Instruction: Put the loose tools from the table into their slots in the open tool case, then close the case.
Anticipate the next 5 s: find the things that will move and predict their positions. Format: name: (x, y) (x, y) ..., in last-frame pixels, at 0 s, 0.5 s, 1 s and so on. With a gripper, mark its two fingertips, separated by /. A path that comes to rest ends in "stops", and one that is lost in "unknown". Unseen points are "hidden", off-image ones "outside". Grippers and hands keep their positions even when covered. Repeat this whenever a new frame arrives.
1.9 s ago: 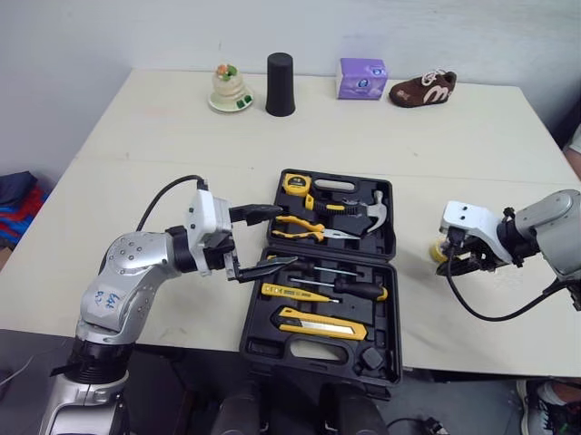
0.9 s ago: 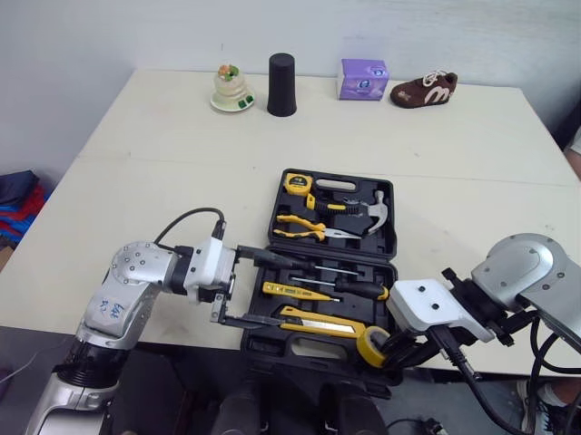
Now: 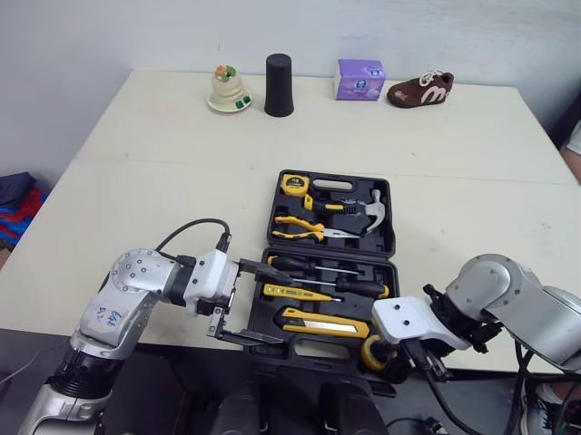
yellow tape roll: (378, 353) (379, 353) (378, 355) (381, 356) (381, 349) (380, 342) (379, 336) (379, 336) (380, 336) (382, 335) (383, 318)
black plastic tool case: (326, 276) (330, 278) (330, 278) (330, 278) (330, 273) (331, 268) (331, 264) (331, 264) (333, 263) (335, 261) (342, 238)
left gripper: (292, 278)/(283, 341) (292, 277)/(283, 339) (287, 275)/(277, 334) (246, 228)/(256, 266) (256, 230)/(262, 256) (267, 232)/(269, 247) (275, 228)/(274, 234) (273, 205)/(274, 210) (278, 198)/(279, 203) (288, 203)/(287, 208) (290, 192)/(290, 197)
right gripper: (379, 353)/(383, 372) (370, 352)/(375, 368) (364, 355)/(362, 363) (378, 320)/(376, 327) (382, 295)/(381, 302) (387, 270)/(387, 277) (392, 247)/(393, 254) (401, 229)/(399, 234) (401, 221)/(400, 227) (396, 220)/(396, 227) (402, 208)/(401, 214)

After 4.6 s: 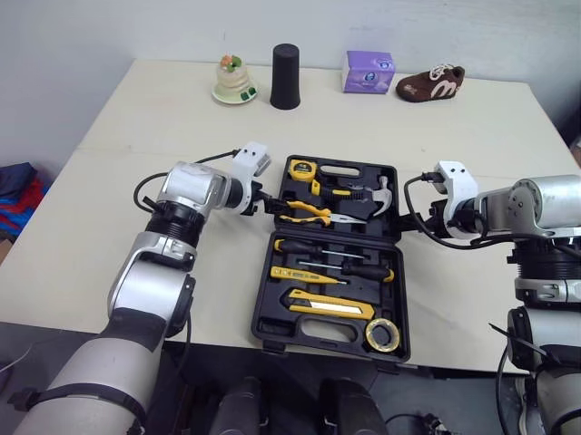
yellow tape roll: (382, 335) (383, 313) (383, 291) (377, 289) hidden hidden hidden hidden hidden hidden hidden
black plastic tool case: (335, 261) (344, 232) (352, 203) (343, 238) (343, 253) (348, 253) (354, 253) (362, 252) (370, 254) stops
left gripper: (290, 204)/(289, 209) (290, 189)/(291, 195) (291, 174)/(293, 180) (254, 187)/(266, 203) (219, 196)/(239, 219) (235, 200)/(250, 218) (264, 204)/(270, 215) (287, 211)/(287, 216) (290, 226)/(290, 232) (305, 217)/(304, 224) (439, 237)/(441, 243)
right gripper: (395, 220)/(395, 227) (404, 205)/(403, 211) (413, 189)/(411, 196) (440, 221)/(424, 240) (454, 275)/(435, 298) (441, 292)/(427, 310) (421, 299)/(414, 309) (409, 300)/(408, 304) (430, 284)/(428, 288) (449, 301)/(446, 305) (446, 284)/(442, 288)

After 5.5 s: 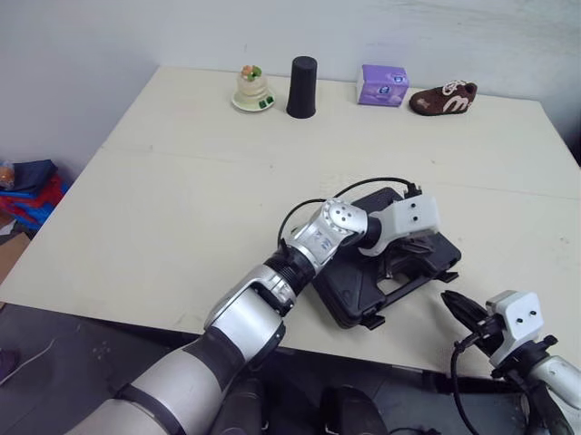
left gripper: (432, 246)/(432, 251) (428, 246)/(428, 251) (423, 247)/(422, 252) (405, 250)/(404, 256) (355, 266)/(354, 272) (355, 273)/(353, 279) (354, 281)/(352, 286) (354, 286)/(351, 292) stops
right gripper: (445, 291)/(441, 295) (441, 277)/(437, 281) (435, 269)/(431, 272) (424, 279)/(421, 283) (394, 327)/(391, 331) (382, 324)/(379, 328) (369, 320)/(367, 326) (359, 318)/(357, 323) (359, 316)/(357, 322) (359, 315)/(357, 322) (364, 303)/(362, 310)

